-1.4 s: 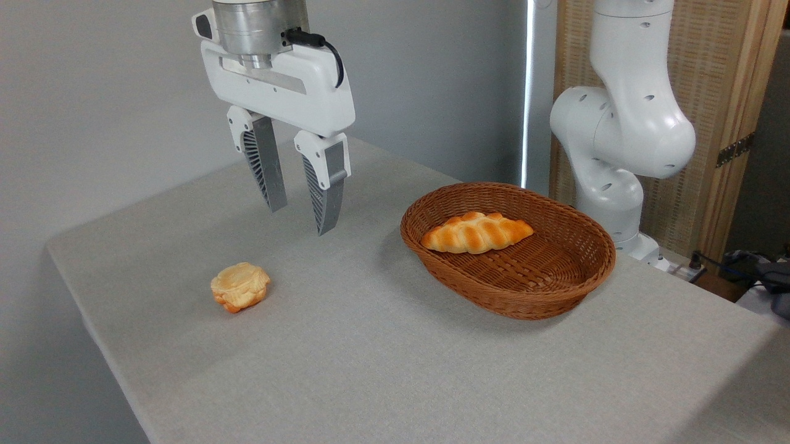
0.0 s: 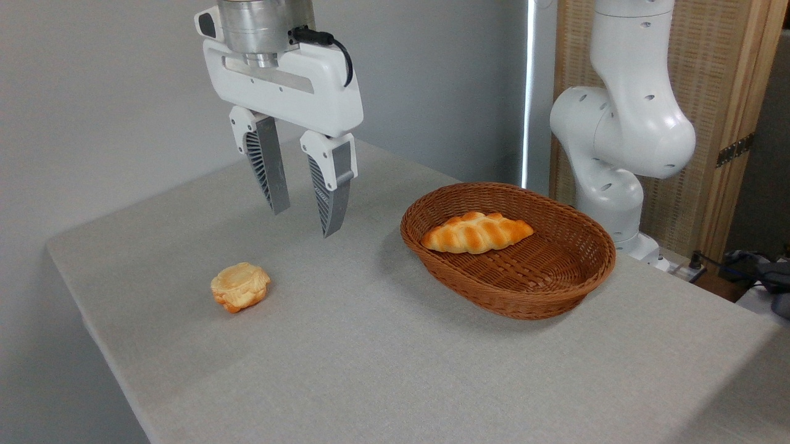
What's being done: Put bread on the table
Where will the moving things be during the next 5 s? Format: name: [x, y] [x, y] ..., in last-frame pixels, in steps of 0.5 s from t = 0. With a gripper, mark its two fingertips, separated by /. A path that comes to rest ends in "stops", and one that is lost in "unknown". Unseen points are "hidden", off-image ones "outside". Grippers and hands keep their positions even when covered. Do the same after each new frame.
long golden croissant bread: [476, 233] [476, 233] [476, 233] [476, 233] [476, 233] [476, 233] [476, 233] [476, 233] [476, 233] [476, 232] [471, 214]
white gripper with grey fingers: [281, 212]/[331, 236] [317, 198]/[359, 223] [353, 184]/[386, 210] [389, 175]/[416, 202] [428, 187]/[451, 213] [467, 199]/[487, 225] [471, 208]/[487, 236] [465, 218]/[479, 247] [463, 222]/[476, 251] [465, 229]/[472, 246] [460, 211]/[467, 225]

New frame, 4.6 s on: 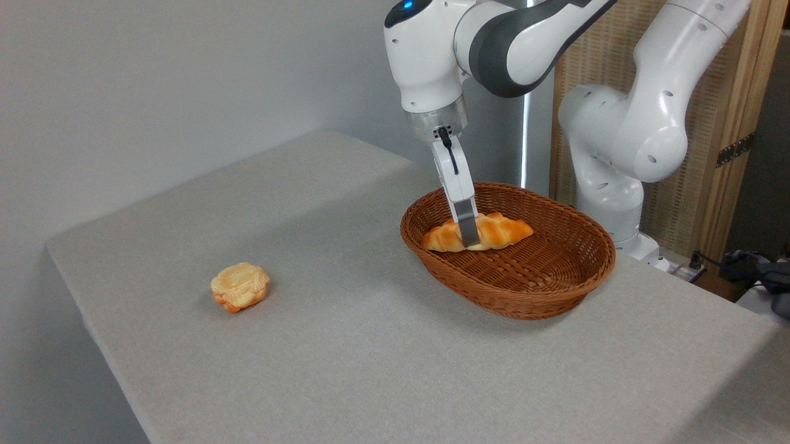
long golden croissant bread: [476, 232] [469, 209] [419, 219] [348, 263] [316, 334] [309, 335] [307, 337] [303, 352] stops
white gripper with grey fingers: [465, 231]/[472, 244] [459, 206]/[465, 220] [408, 216]/[418, 231] [335, 260]/[352, 276] [299, 330]/[321, 348] [288, 325]/[319, 352] [286, 318]/[319, 345] [283, 286]/[319, 314] [284, 230]/[324, 257] [290, 201]/[330, 227] [297, 204]/[338, 230]

